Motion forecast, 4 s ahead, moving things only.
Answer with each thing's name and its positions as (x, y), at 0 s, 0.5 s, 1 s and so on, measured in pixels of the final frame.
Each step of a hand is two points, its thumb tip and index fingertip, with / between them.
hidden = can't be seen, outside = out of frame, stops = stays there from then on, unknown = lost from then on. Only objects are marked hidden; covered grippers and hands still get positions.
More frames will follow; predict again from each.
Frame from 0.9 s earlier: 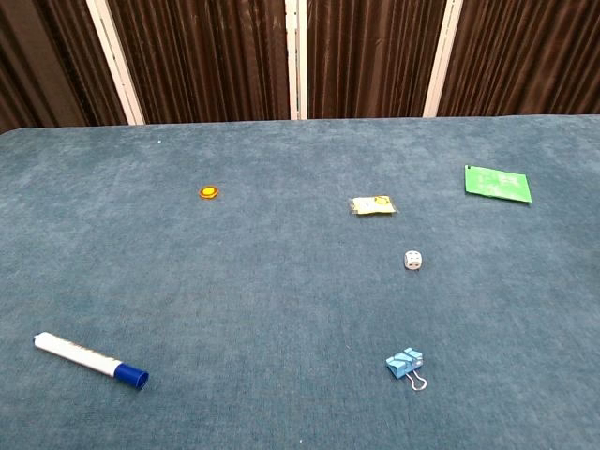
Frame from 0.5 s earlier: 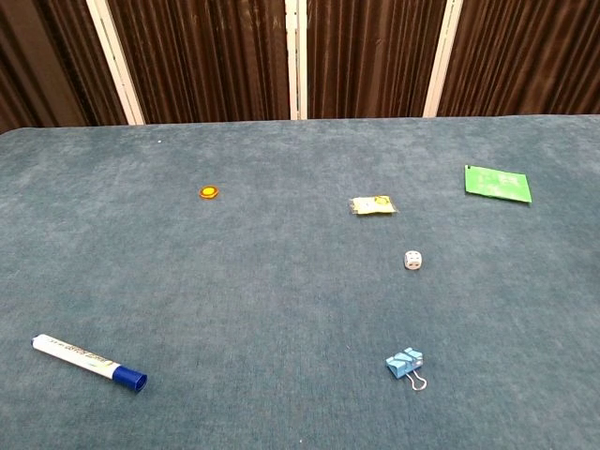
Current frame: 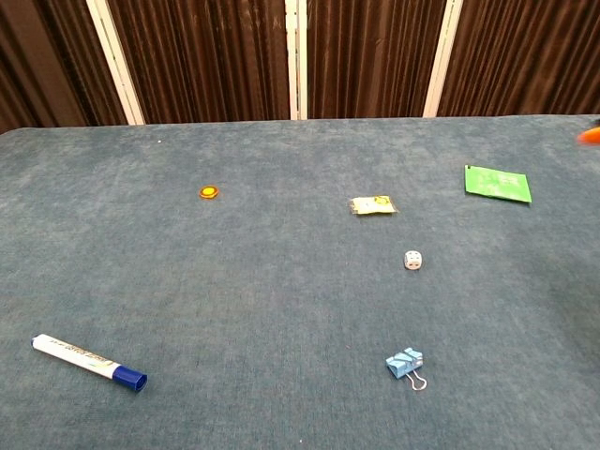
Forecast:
white die: (412, 260) (412, 260) (412, 260) (412, 260) (413, 260) (412, 253) (405, 210) (440, 170) (404, 224)
five-fingered robot hand: (598, 211)/(578, 139) (478, 245)/(448, 180) (411, 264)/(397, 225) (412, 261)/(405, 236) (415, 264)/(411, 247) (411, 258)/(410, 245) (404, 217)/(402, 202) (441, 175)/(436, 162) (470, 179)/(453, 151)

